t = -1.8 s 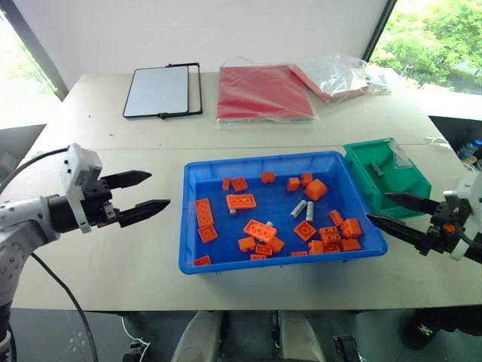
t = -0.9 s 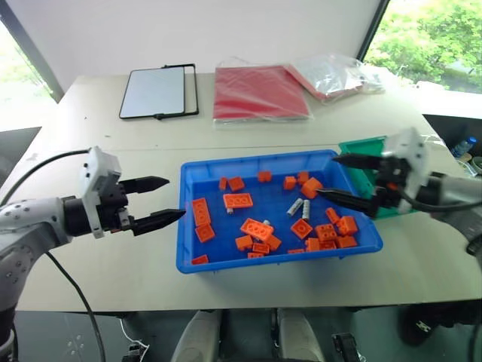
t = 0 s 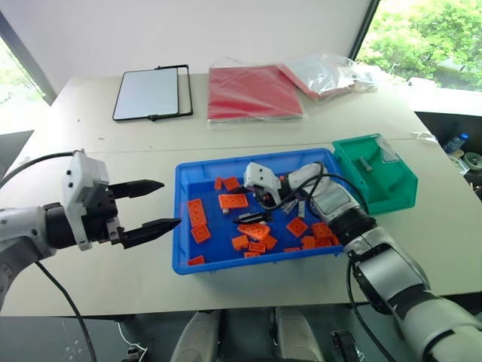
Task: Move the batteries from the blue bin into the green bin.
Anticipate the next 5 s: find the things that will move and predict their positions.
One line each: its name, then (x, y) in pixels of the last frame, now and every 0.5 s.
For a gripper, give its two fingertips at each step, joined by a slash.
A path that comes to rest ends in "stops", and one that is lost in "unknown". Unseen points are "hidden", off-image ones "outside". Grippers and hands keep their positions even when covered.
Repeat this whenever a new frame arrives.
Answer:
white battery: (224, 204) (223, 204) (222, 204) (221, 203) (221, 203) (220, 203) (224, 199) (304, 179) (379, 169) hidden hidden
long orange brick: (233, 201) (227, 189) (215, 199) (202, 208) (196, 214) stops
long orange brick: (254, 230) (242, 235) stops
left gripper: (165, 185)/(182, 219) (162, 175)/(181, 209) (165, 171)/(182, 205) (167, 167)/(184, 201) (172, 164)/(187, 197) (171, 170)/(184, 204) (169, 171)/(183, 203) (176, 173)/(192, 202) (186, 174)/(205, 201) (197, 181)/(212, 210) (197, 183)/(212, 216)
right gripper: (230, 192)/(232, 221) (230, 183)/(227, 201) (236, 186)/(227, 204) (241, 188)/(228, 208) (239, 192)/(223, 212) (227, 198)/(216, 216) (228, 199)/(224, 209) (303, 178)/(303, 188) (380, 154)/(373, 165) (313, 162)/(301, 187) (261, 194)/(269, 219)

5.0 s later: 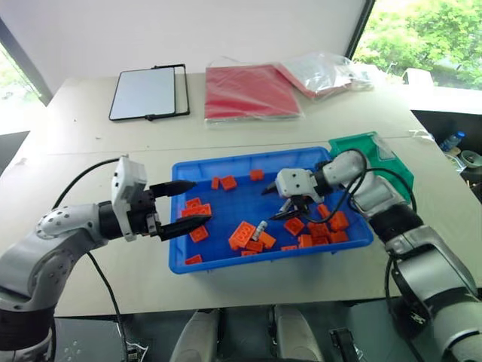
white battery: (258, 230) (258, 230) (300, 191) (341, 152) hidden hidden hidden hidden hidden (369, 179) hidden
white battery: (287, 204) hidden hidden (291, 205) (290, 205) (288, 205) (287, 205) (286, 204) (317, 181) (364, 161) hidden
white battery: (297, 206) hidden hidden (303, 207) (301, 207) (299, 207) (302, 208) (314, 210) (325, 211) stops
left gripper: (197, 183)/(212, 216) (190, 182)/(206, 213) (194, 179)/(210, 208) (197, 176)/(214, 203) (200, 168)/(217, 195) (201, 165)/(219, 192) (200, 162)/(219, 189) (197, 158)/(218, 184) (198, 155)/(219, 180) (202, 153)/(221, 178) (207, 153)/(225, 178)
right gripper: (261, 194)/(269, 219) (256, 209)/(267, 234) (299, 179)/(301, 194) (341, 149)/(335, 154) (333, 160)/(333, 174) (300, 172)/(308, 197) (282, 181)/(294, 212) (281, 189)/(290, 210) (315, 178)/(313, 184) (373, 142)/(360, 150) (350, 161)/(325, 174)

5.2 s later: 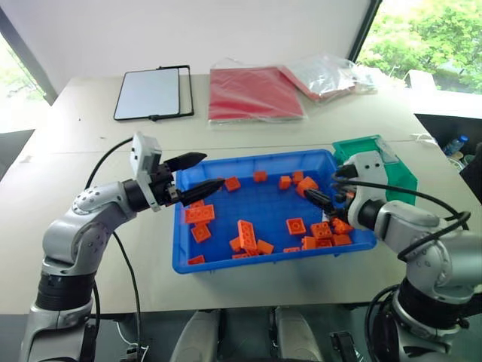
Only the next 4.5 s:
white battery: (326, 213) (327, 213) (327, 211) (323, 209) (310, 206) (300, 204) (299, 205) (304, 195) (349, 164) (372, 181)
left gripper: (207, 155)/(225, 179) (205, 158)/(224, 183) (204, 156)/(224, 181) (206, 154)/(226, 179) (204, 154)/(224, 179) (203, 153)/(224, 179) (204, 149)/(224, 176) (203, 147)/(223, 174) (205, 143)/(224, 170) (211, 141)/(229, 168)
right gripper: (331, 176)/(304, 192) (325, 192)/(300, 210) (322, 189)/(305, 205) (324, 201)/(310, 211) (317, 204)/(304, 214) (309, 203)/(295, 211) (300, 198)/(285, 200) (307, 193)/(300, 195) (354, 160)/(345, 168) (386, 152)/(366, 167)

